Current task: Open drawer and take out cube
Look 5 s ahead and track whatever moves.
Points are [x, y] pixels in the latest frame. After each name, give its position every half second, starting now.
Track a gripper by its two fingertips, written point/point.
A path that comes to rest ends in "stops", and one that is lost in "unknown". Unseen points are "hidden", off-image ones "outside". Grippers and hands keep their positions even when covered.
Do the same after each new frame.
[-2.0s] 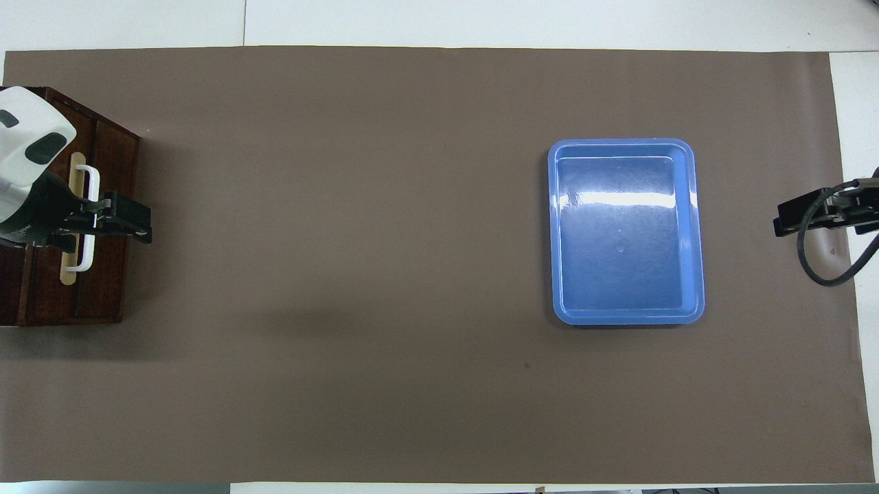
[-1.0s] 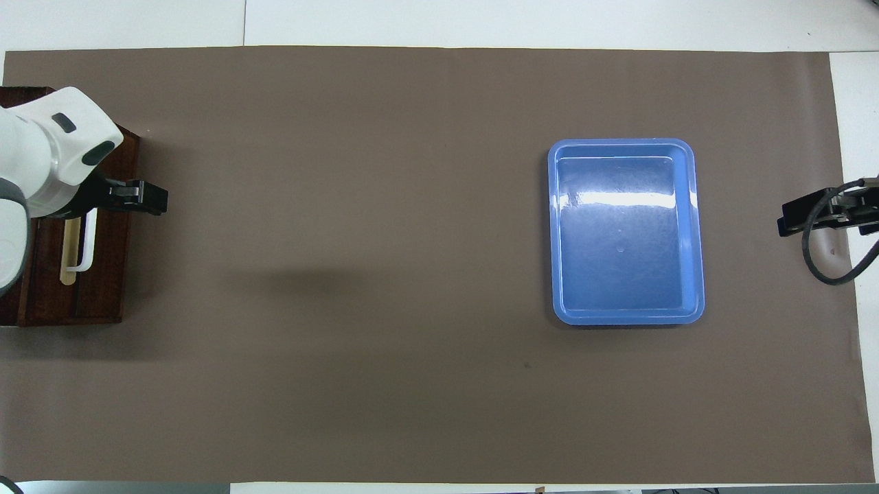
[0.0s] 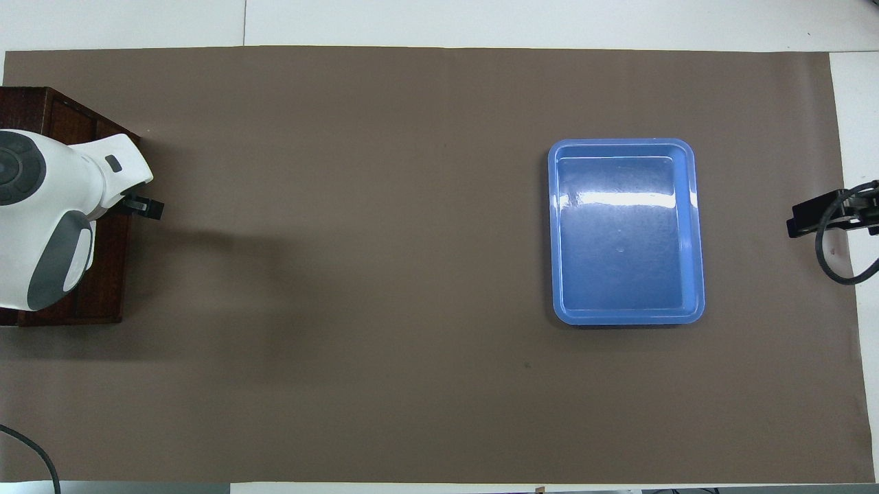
wooden drawer with white handle: [30, 215] [38, 215] [110, 217] [118, 218] stops
yellow cube: hidden hidden [129, 221] hidden [136, 224] [136, 224] [136, 224] [126, 216] [158, 191] [268, 200] [364, 244]
robot's left gripper: [143, 205]/[82, 190] [156, 208]/[96, 193] [254, 214]/[197, 204] [259, 208]/[200, 204] [141, 157]/[78, 183] [116, 171]/[79, 220] [134, 186]/[105, 235] [127, 195]/[111, 224] [132, 158]/[117, 194] [252, 178]/[254, 215] [345, 231]/[358, 264]
robot's right gripper: [870, 225]/[795, 228] [874, 226]/[799, 228] [872, 226]/[797, 228] [871, 226]/[795, 228] [869, 224]/[794, 229] [864, 226]/[790, 231] [818, 245]/[745, 237] [742, 283]/[677, 255] [643, 293]/[595, 249] [536, 291]/[507, 241] [482, 308]/[464, 255]

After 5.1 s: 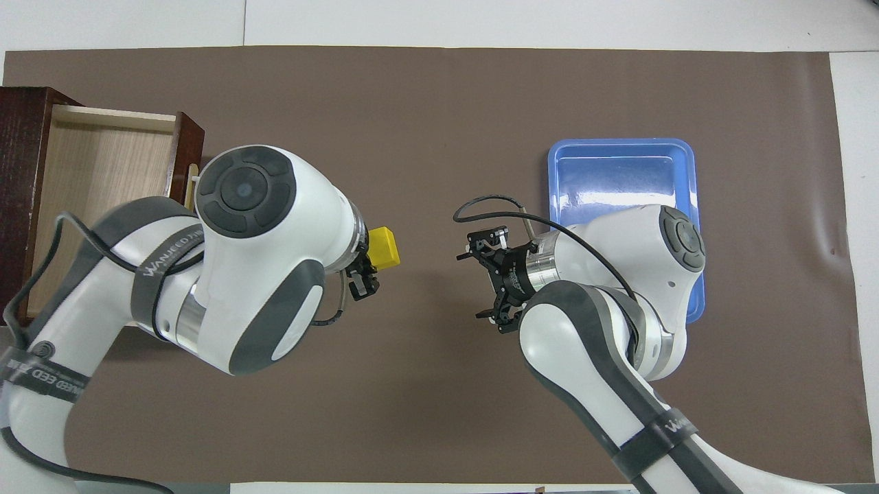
yellow cube: [376, 250] [406, 273] [416, 280] [416, 280] [415, 281] [415, 281] [415, 281] [415, 281] [417, 284] [413, 282] [436, 257]
robot's left gripper: [354, 235]/[367, 267] [392, 267]/[404, 298] [397, 265]/[409, 296] [397, 265]/[409, 296] [395, 266]/[408, 298] [395, 266]/[408, 298] [396, 266]/[408, 298] [396, 267]/[408, 299] [397, 271]/[409, 302] [393, 265]/[407, 301] [325, 217]/[341, 272]
robot's right gripper: [480, 310]/[462, 258] [472, 314]/[457, 263] [458, 302]/[448, 249] [447, 321]/[437, 265] [446, 325]/[436, 270] [442, 319]/[433, 263] [439, 313]/[432, 257] [431, 319]/[422, 263] [426, 301]/[422, 267] [424, 300]/[419, 266] [422, 287]/[419, 254]

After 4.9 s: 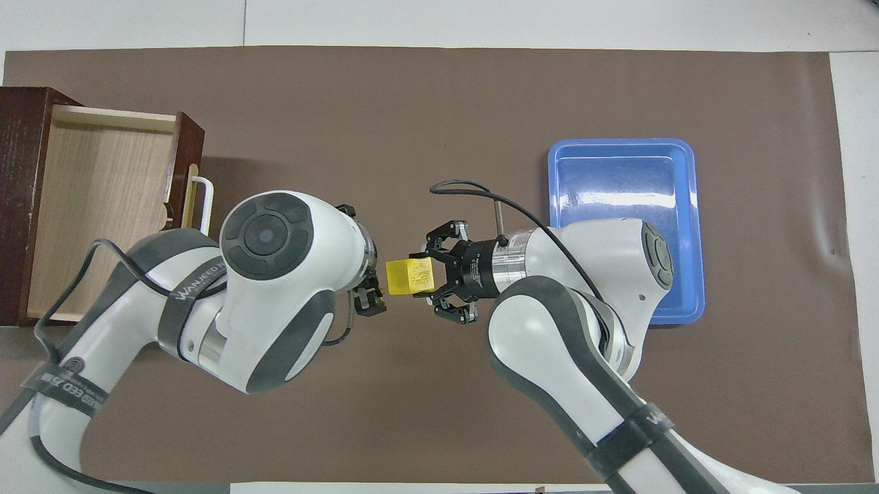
wooden drawer with white handle: [118, 218] [118, 218] [111, 216] [58, 213] [28, 214] stops
yellow cube: [409, 276] [509, 207] [574, 170] [591, 180] [586, 183] [583, 180] [587, 184] stops
robot's left gripper: [357, 233]/[376, 287] [237, 190]/[243, 246] [171, 174]/[168, 231] [96, 162]/[95, 220] [56, 166]/[55, 223] [126, 150]/[108, 210] [144, 218]/[75, 248] [173, 236]/[101, 253] [166, 236]/[93, 252] [171, 237]/[98, 250] [157, 243]/[83, 249]
robot's right gripper: [418, 291]/[414, 258] [504, 220]/[507, 187] [584, 185]/[587, 153] [597, 196]/[590, 167] [601, 196]/[594, 168] [578, 198]/[574, 170] [595, 200]/[589, 172] [591, 198]/[585, 170] [591, 199]/[584, 171] [599, 209]/[589, 162] [602, 206]/[591, 158]

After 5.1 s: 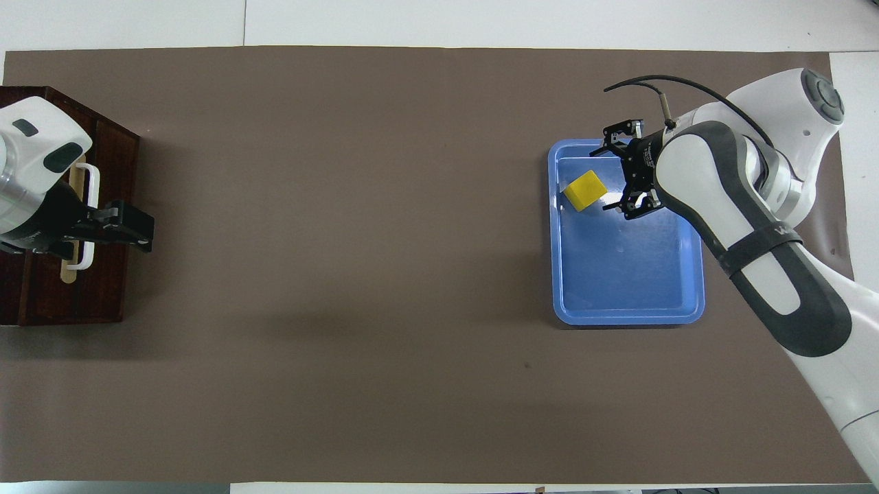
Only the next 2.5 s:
robot's left gripper: [144, 243]/[70, 250] [142, 252]/[67, 259] [127, 248]/[54, 255] [120, 234]/[48, 238] [128, 233]/[57, 235] [127, 229]/[54, 231]
robot's right gripper: [605, 204]/[593, 156] [641, 199]/[618, 146] [757, 203]/[698, 173] [863, 214]/[783, 216] [834, 214]/[760, 220] [826, 217]/[753, 222]

